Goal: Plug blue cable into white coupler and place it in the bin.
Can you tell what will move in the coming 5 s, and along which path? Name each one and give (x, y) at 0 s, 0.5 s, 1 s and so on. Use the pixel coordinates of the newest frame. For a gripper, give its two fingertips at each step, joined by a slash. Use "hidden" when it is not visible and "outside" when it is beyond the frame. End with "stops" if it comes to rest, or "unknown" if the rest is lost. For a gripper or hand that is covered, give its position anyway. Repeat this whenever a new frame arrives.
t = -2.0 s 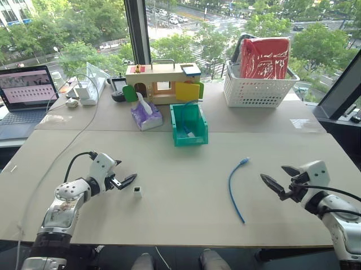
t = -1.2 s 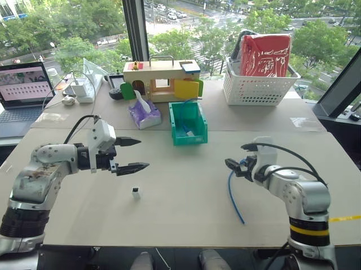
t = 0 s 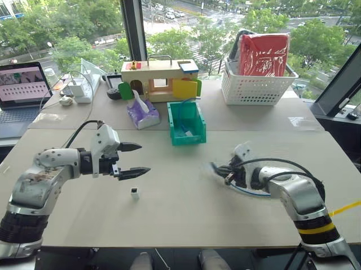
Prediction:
blue ethernet cable: (242, 190) (223, 186) (222, 182) (222, 182) (223, 182) (224, 182) (218, 186) (209, 190) (209, 190) (209, 190) (210, 187)
left gripper: (142, 147)/(151, 169) (142, 148)/(151, 171) (144, 148)/(152, 170) (149, 145)/(157, 168) (151, 145)/(158, 168) (153, 145)/(159, 169) (163, 153)/(165, 178) (174, 167)/(172, 192) (178, 176)/(175, 201) (181, 183)/(181, 207) (184, 184)/(184, 201)
right gripper: (212, 164)/(215, 166) (195, 190)/(196, 185) (199, 184)/(198, 165) (191, 181)/(199, 160) (190, 188)/(199, 169) (192, 187)/(195, 179) (189, 193)/(191, 181) (188, 200)/(190, 175) (194, 198)/(201, 178) (197, 212)/(204, 190) (200, 217)/(207, 195)

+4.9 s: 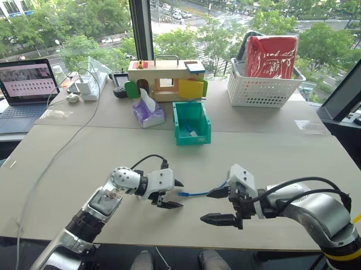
blue ethernet cable: (210, 190) (211, 174) (229, 151) (226, 155) (226, 160) (227, 167) (228, 168) (231, 166) (230, 167) (232, 163) (264, 130)
left gripper: (184, 186)/(183, 205) (184, 176)/(185, 181) (204, 157)/(205, 161) (203, 160)/(203, 166) (202, 166)/(203, 172) (203, 171)/(204, 177) (203, 172)/(204, 178) (204, 173)/(205, 179) (202, 169)/(205, 180) (199, 157)/(206, 182) (156, 115)/(169, 136)
right gripper: (200, 218)/(206, 195) (202, 214)/(208, 192) (194, 183)/(196, 177) (198, 172)/(199, 169) (202, 168)/(203, 166) (203, 173)/(204, 170) (203, 173)/(203, 171) (206, 174)/(206, 172) (204, 174)/(204, 172) (208, 170)/(208, 168) (235, 140)/(236, 137)

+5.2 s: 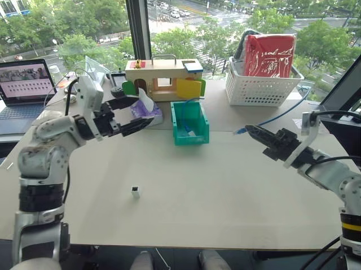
blue ethernet cable: (277, 116) (259, 120) (262, 120) (265, 121) (272, 125) (299, 139) (321, 149) (319, 145) (316, 141) (302, 136) (287, 132)
small white coupler: (137, 192) (137, 192) (138, 189) (140, 184) (161, 172) (188, 169) (192, 177) (193, 181) (194, 184) stops
left gripper: (139, 98)/(154, 118) (127, 161)/(135, 182) (137, 174)/(141, 191) (143, 179)/(146, 188) (167, 172)/(168, 178) (193, 170)/(192, 176) (195, 175)/(194, 184) (192, 170)/(190, 184) (189, 165)/(185, 185) (168, 171)/(171, 191) (156, 183)/(167, 202)
right gripper: (245, 128)/(246, 125) (232, 131)/(233, 129) (233, 132)/(234, 130) (236, 133)/(237, 131) (242, 137)/(244, 134) (266, 146)/(267, 144) (285, 153)/(287, 151) (281, 150)/(282, 148) (277, 147)/(278, 145) (265, 144)/(266, 141) (252, 141)/(253, 139)

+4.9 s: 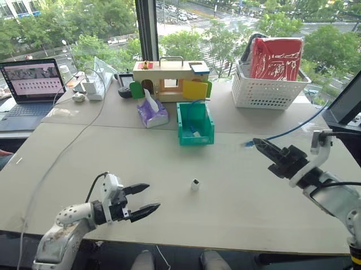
blue ethernet cable: (288, 131) (288, 134) (297, 137) (297, 139) (288, 140) (245, 167) (248, 174) (250, 174) (251, 176) (252, 178) (250, 171)
small white coupler: (194, 184) (194, 184) (194, 184) (194, 184) (192, 183) (205, 192) (206, 192) (208, 192) stops
left gripper: (149, 185)/(160, 204) (174, 180)/(187, 199) (187, 179)/(202, 197) (195, 178)/(208, 191) (196, 182)/(200, 188) (210, 192)/(212, 200) (210, 193)/(213, 200) (212, 193)/(214, 200) stops
right gripper: (253, 141)/(254, 138) (253, 144)/(254, 141) (259, 148)/(260, 145) (257, 151)/(259, 148) (249, 151)/(250, 149) (214, 179)/(216, 177) (218, 184)/(221, 182) (220, 184)/(222, 182) (220, 188)/(223, 185) stops

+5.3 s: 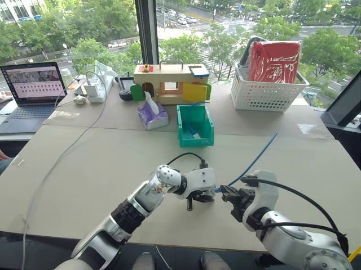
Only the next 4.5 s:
blue ethernet cable: (249, 168) (246, 166) (241, 163) (233, 161) (230, 165) (234, 162) (261, 131) (241, 97) (195, 93) (174, 105)
small white coupler: (211, 192) (209, 191) (207, 190) (206, 191) (203, 191) (204, 187) (223, 157) (213, 130) (192, 128) (185, 132)
left gripper: (214, 193)/(214, 200) (212, 191)/(212, 199) (211, 190)/(210, 198) (209, 190)/(209, 198) (207, 190)/(208, 199) (199, 187)/(202, 205) (169, 192)/(168, 212) (146, 162)/(153, 177) (135, 131)/(150, 144) (129, 127)/(147, 139)
right gripper: (220, 188)/(223, 186) (218, 186)/(221, 184) (216, 184)/(219, 182) (212, 184)/(215, 181) (209, 185)/(212, 182) (212, 179)/(214, 176) (234, 146)/(236, 144) (220, 120)/(223, 117) (194, 107)/(204, 101) (187, 101)/(204, 89)

